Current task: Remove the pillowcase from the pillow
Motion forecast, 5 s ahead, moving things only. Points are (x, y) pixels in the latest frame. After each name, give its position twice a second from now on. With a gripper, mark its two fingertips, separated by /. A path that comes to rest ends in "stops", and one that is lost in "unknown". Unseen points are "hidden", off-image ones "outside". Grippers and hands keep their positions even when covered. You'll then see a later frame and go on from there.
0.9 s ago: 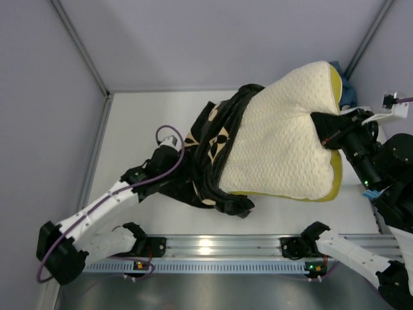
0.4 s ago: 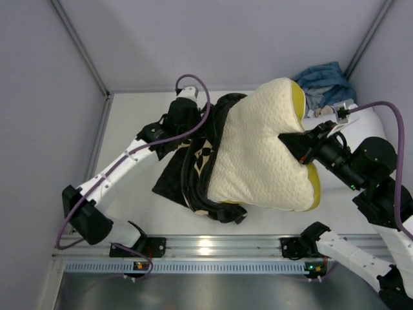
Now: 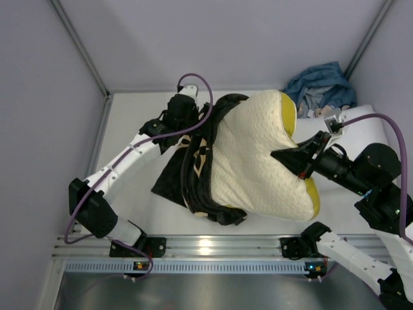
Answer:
cream pillow with yellow edge: (252, 158) (251, 161) (250, 163) (265, 154) (264, 148) (266, 146) (270, 141) (301, 125) (275, 128) (228, 141) (225, 141)
black patterned pillowcase: (197, 164) (197, 165) (194, 169) (193, 190) (194, 182) (197, 181) (200, 177) (202, 175) (189, 151) (159, 143) (147, 141)
robot's left gripper: (186, 124)/(209, 125) (210, 121)/(210, 121) (192, 126)/(192, 126) (162, 148)/(162, 148) (188, 166)/(207, 164) (191, 199)/(210, 197) (200, 220)/(200, 220) (197, 213)/(201, 212) (192, 161)/(192, 161) (133, 129)/(134, 129) (127, 134)/(143, 120)
robot's right gripper: (271, 152)/(271, 152) (268, 160)/(268, 160) (273, 161)/(274, 161) (309, 149)/(309, 148) (301, 122)/(301, 122) (306, 120)/(307, 120) (311, 112)/(311, 112) (349, 98)/(349, 99) (310, 108)/(311, 108) (254, 126)/(254, 126) (224, 180)/(225, 180)

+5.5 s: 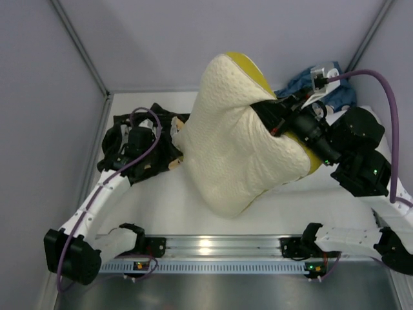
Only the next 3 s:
cream pillow with yellow edge: (241, 136) (223, 135) (216, 140) (197, 161) (175, 178) (172, 169) (170, 161)
black patterned pillowcase: (142, 142) (138, 140) (142, 137) (145, 133) (133, 130) (119, 128) (113, 127)
robot's left gripper: (169, 160)/(181, 154) (181, 176)/(181, 176) (176, 148)/(176, 148) (159, 119)/(165, 115) (151, 133)/(167, 123) (161, 160)/(176, 150) (163, 165)/(180, 154)
robot's right gripper: (251, 101)/(252, 101) (225, 114)/(226, 113) (227, 114)/(227, 114) (223, 182)/(224, 182) (201, 198)/(202, 198) (203, 174)/(223, 167) (228, 167)/(251, 160)

